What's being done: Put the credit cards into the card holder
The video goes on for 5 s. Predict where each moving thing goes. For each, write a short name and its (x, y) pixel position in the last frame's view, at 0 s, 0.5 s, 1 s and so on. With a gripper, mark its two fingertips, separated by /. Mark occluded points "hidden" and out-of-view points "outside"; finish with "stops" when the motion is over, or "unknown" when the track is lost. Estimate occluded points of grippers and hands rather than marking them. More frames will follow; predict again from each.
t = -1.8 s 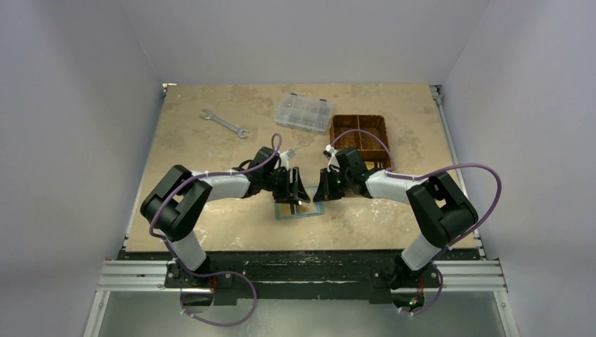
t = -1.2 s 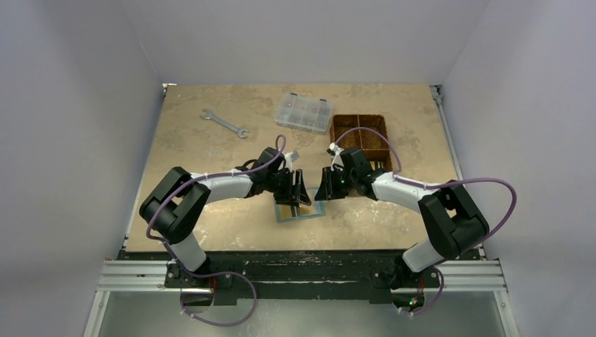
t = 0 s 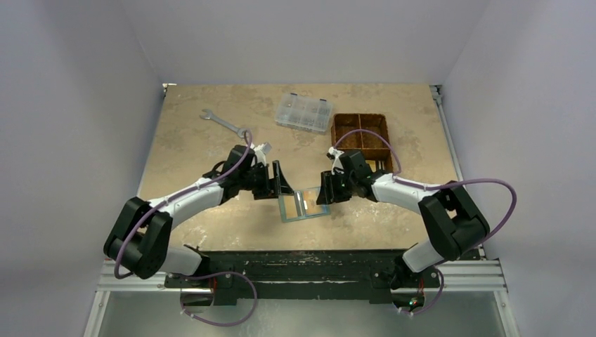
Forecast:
robot's left gripper: (279, 196)/(293, 193) (283, 209)/(297, 201) (292, 197)/(304, 190) (302, 198)/(314, 191) (305, 198)/(310, 196) (305, 204)/(305, 204) stops
robot's right gripper: (318, 201)/(327, 200) (315, 200)/(323, 199) (305, 201)/(312, 200) (315, 200)/(324, 199) (321, 199)/(328, 198) (316, 191)/(324, 190) (313, 190)/(322, 190) (312, 192)/(319, 191) (316, 192)/(316, 192) (309, 194)/(310, 194) (306, 194)/(310, 194)

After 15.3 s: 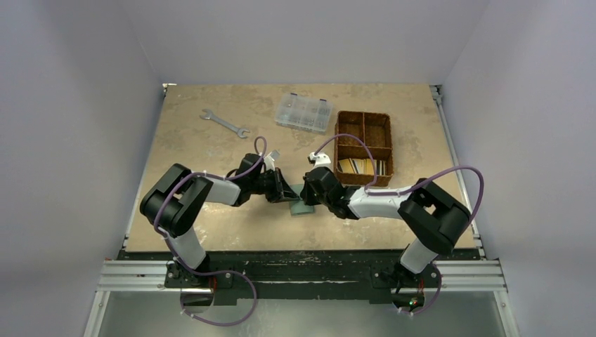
green card holder: (302, 199) (301, 199) (301, 201) (300, 203) (308, 207) (313, 205) (283, 183) (264, 168) (255, 158) stops
brown wicker basket: (363, 148) (363, 148) (363, 148) (363, 148) (363, 148) (363, 148) (363, 148) (368, 148) (374, 147) (382, 146) (390, 143)
robot's left gripper: (298, 199)/(298, 199) (298, 199)/(298, 199) (295, 198)/(295, 198) (295, 198)/(295, 198) (288, 188)/(292, 187) (277, 190)/(288, 189) (258, 179)/(269, 179) (224, 173)/(238, 171) (230, 174)/(244, 171) (233, 174)/(247, 172) (230, 162)/(250, 160)
robot's right gripper: (302, 198)/(302, 198) (304, 198)/(304, 198) (306, 201)/(306, 201) (305, 205)/(305, 205) (311, 206)/(321, 204) (313, 221)/(330, 218) (284, 191)/(297, 186) (250, 160)/(267, 153) (309, 160)/(330, 156) (358, 158)/(379, 159) (367, 128)/(396, 130)

